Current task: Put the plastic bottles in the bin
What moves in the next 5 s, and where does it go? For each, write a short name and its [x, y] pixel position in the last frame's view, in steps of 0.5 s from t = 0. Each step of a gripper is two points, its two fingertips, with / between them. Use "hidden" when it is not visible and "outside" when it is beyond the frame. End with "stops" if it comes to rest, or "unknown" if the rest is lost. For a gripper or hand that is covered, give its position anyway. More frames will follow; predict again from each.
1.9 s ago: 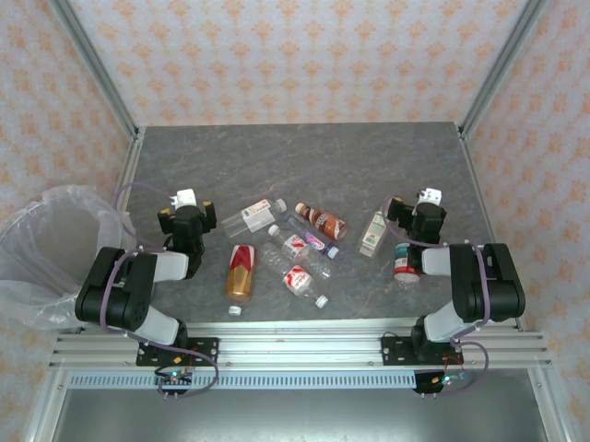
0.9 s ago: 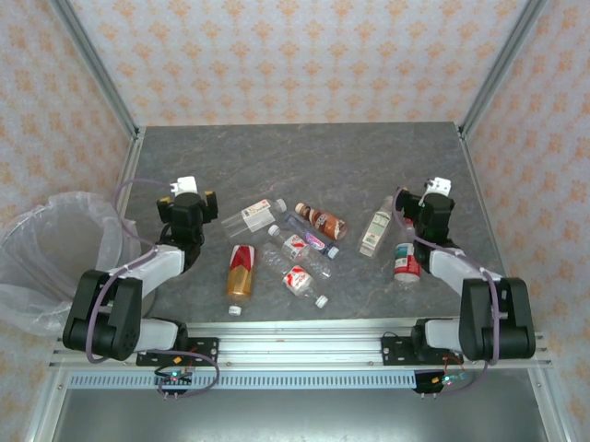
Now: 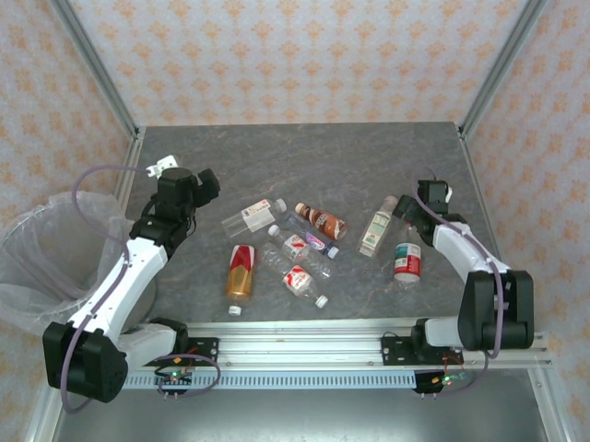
clear red-capped water bottle: [407, 257] [407, 257] [407, 257] [413, 252] [399, 232] [364, 224] [345, 222] [340, 222] [337, 220] [309, 207] [276, 192]
robot's left gripper: [173, 191]/[205, 176] [199, 202]/[229, 188] [209, 202]/[238, 190] [215, 203]/[244, 192] [243, 200]/[271, 192] [303, 200]/[328, 203] [332, 204]/[359, 214] [342, 209]/[362, 220] [343, 210]/[361, 218] [338, 201]/[355, 209] [293, 184]/[313, 188]
robot's right gripper: [406, 208]/[435, 222] [406, 218]/[428, 226] [404, 218]/[420, 221] [412, 217]/[421, 218] [420, 181]/[429, 185] [373, 165]/[381, 168] [354, 166]/[361, 169] [354, 166]/[361, 169] [353, 167]/[363, 171] [363, 161]/[389, 176] [374, 167]/[400, 186]

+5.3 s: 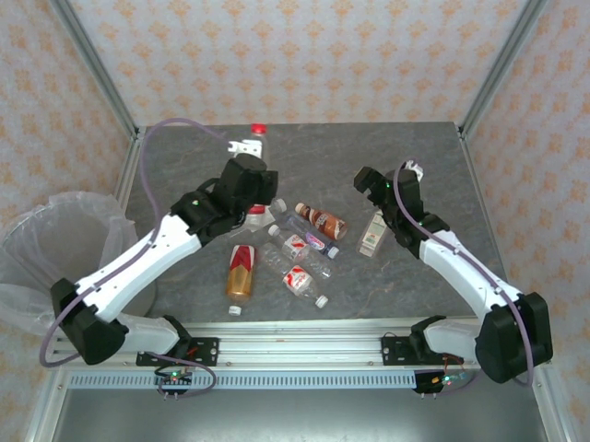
clear red-capped water bottle: [255, 182] [148, 185] [62, 190] [64, 203] [95, 207] [101, 220] [101, 230] [109, 239] [116, 248] [120, 253] [120, 253]
bin lined with plastic bag: [71, 264] [71, 264] [71, 264] [74, 263] [82, 256] [86, 250] stops
robot's left gripper: [248, 171]/[269, 173] [122, 158]/[149, 151] [32, 204]/[54, 185] [50, 223]/[66, 204] [79, 214]/[94, 195] [80, 211]/[103, 180] [79, 200]/[105, 166] [112, 184]/[143, 156] [167, 158]/[205, 144] [213, 197]/[250, 194] [224, 250]/[258, 245]
robot's right gripper: [365, 174]/[391, 191] [358, 172]/[384, 189] [355, 170]/[381, 187] [357, 171]/[383, 187] [358, 171]/[384, 187] [358, 172]/[385, 188] [358, 172]/[385, 188] [354, 179]/[380, 193] [349, 179]/[375, 193] [334, 189]/[357, 198] [326, 197]/[349, 201]

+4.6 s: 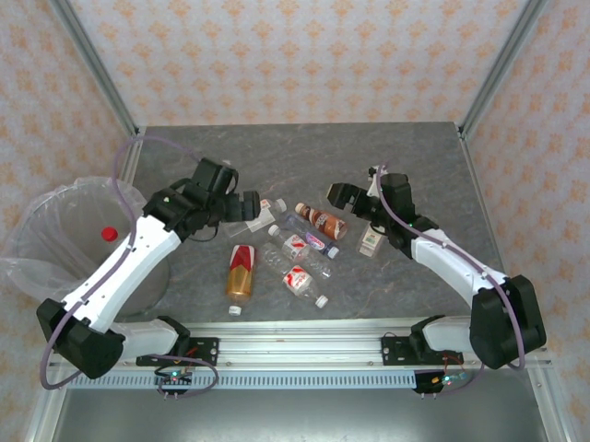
amber tea bottle with red and gold label: [240, 277] [240, 277] [246, 276] [249, 275] [251, 272] [252, 268] [252, 262] [247, 242] [242, 223] [225, 202] [195, 175]
brown coffee bottle: [323, 222] [324, 222] [327, 215] [330, 207] [331, 204] [331, 204] [331, 204] [331, 203] [331, 202] [332, 197] [331, 201]
robot's left gripper: [215, 205]/[251, 203] [227, 253]/[260, 250] [230, 270]/[263, 272] [238, 271]/[269, 274] [241, 270]/[265, 272] [243, 266]/[263, 267] [245, 257]/[265, 257] [239, 239]/[259, 237] [231, 216]/[251, 211] [212, 195]/[233, 189] [182, 168]/[206, 160]
robot's right gripper: [332, 190]/[355, 198] [326, 197]/[349, 201] [326, 197]/[349, 201] [327, 196]/[350, 200] [328, 196]/[352, 200] [328, 196]/[352, 201] [300, 221]/[324, 209] [293, 223]/[315, 206] [291, 220]/[313, 203] stops

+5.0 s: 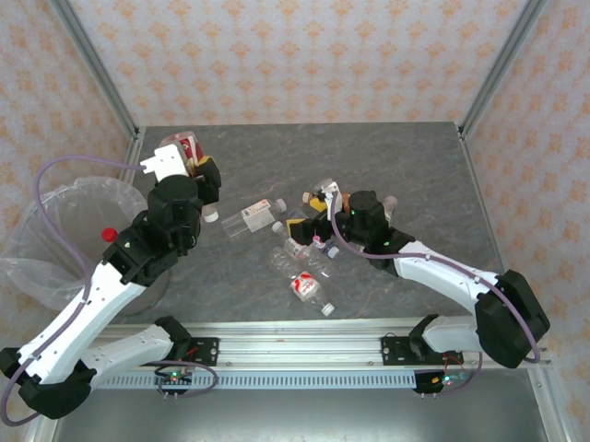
clear red-capped water bottle: [120, 253] [120, 253] [120, 253] [120, 253] [116, 248] [113, 242] [112, 238] stops
amber tea bottle with red and gold label: [193, 173] [150, 158] [104, 186] [57, 214] hidden hidden hidden hidden hidden hidden hidden
robot's left gripper: [180, 167]/[204, 160] [134, 155]/[161, 146] [53, 180]/[78, 163] [43, 222]/[61, 201] [48, 245]/[61, 222] [52, 249]/[74, 210] [72, 231]/[98, 195] [97, 210]/[123, 177] [133, 185]/[156, 160] [169, 178]/[193, 159] [197, 179]/[223, 167]
robot's right gripper: [289, 222]/[310, 204] [288, 222]/[310, 204] [287, 220]/[308, 201] [288, 219]/[309, 198] [290, 223]/[311, 202] [291, 222]/[313, 201] [295, 215]/[320, 199] [314, 203]/[345, 198] [346, 211]/[380, 217] [358, 229]/[390, 239] [358, 232]/[388, 242]

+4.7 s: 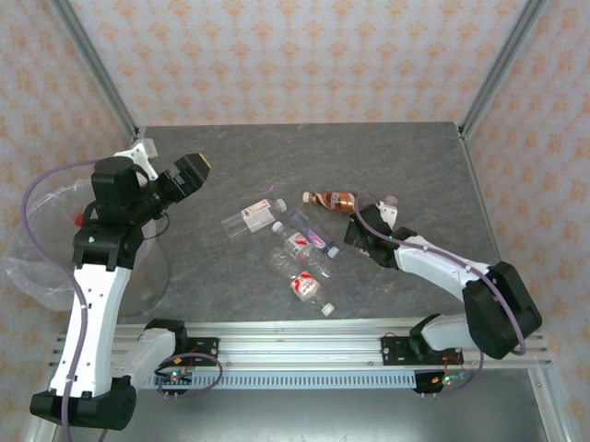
square clear bottle with green neck band: [376, 228] [376, 228] [377, 227] [384, 226] [376, 212] [361, 202] [324, 203] [294, 196] [276, 199] [272, 202] [269, 204]
robot's left gripper: [179, 178]/[204, 161] [209, 179]/[235, 169] [217, 180]/[245, 172] [210, 181]/[239, 171] [208, 183]/[238, 170] [210, 187]/[238, 173] [216, 190]/[242, 173] [227, 188]/[252, 171] [254, 172]/[274, 160] [259, 170]/[268, 165] [258, 171]/[268, 166]
robot's right gripper: [357, 232]/[388, 241] [358, 231]/[383, 241] [361, 239]/[380, 247] [369, 241]/[386, 248] [370, 229]/[387, 236] [347, 218]/[362, 224] [310, 226]/[324, 228] [283, 219]/[294, 219] [265, 228]/[274, 225] stops

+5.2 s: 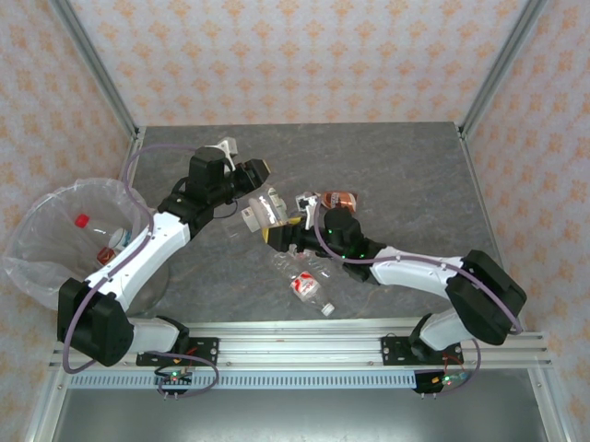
square clear bottle with green neck band: [268, 204] [267, 205] [265, 207] [251, 201] [202, 199] [137, 202] [85, 206] [89, 213] [103, 226] [121, 241] [129, 248]
robot's left gripper: [256, 173]/[266, 168] [250, 174]/[261, 169] [248, 171]/[259, 166] [230, 171]/[242, 166] [187, 155]/[202, 151] [115, 155]/[134, 147] [42, 176]/[62, 162] [45, 198]/[62, 184] [69, 212]/[84, 199] [86, 230]/[115, 204] [84, 219]/[116, 188]
robot's right gripper: [264, 230]/[279, 224] [278, 225]/[302, 218] [294, 215]/[321, 217] [307, 209]/[335, 215] [312, 206]/[340, 214] [306, 211]/[333, 217] [296, 212]/[324, 214] [295, 215]/[322, 215] stops

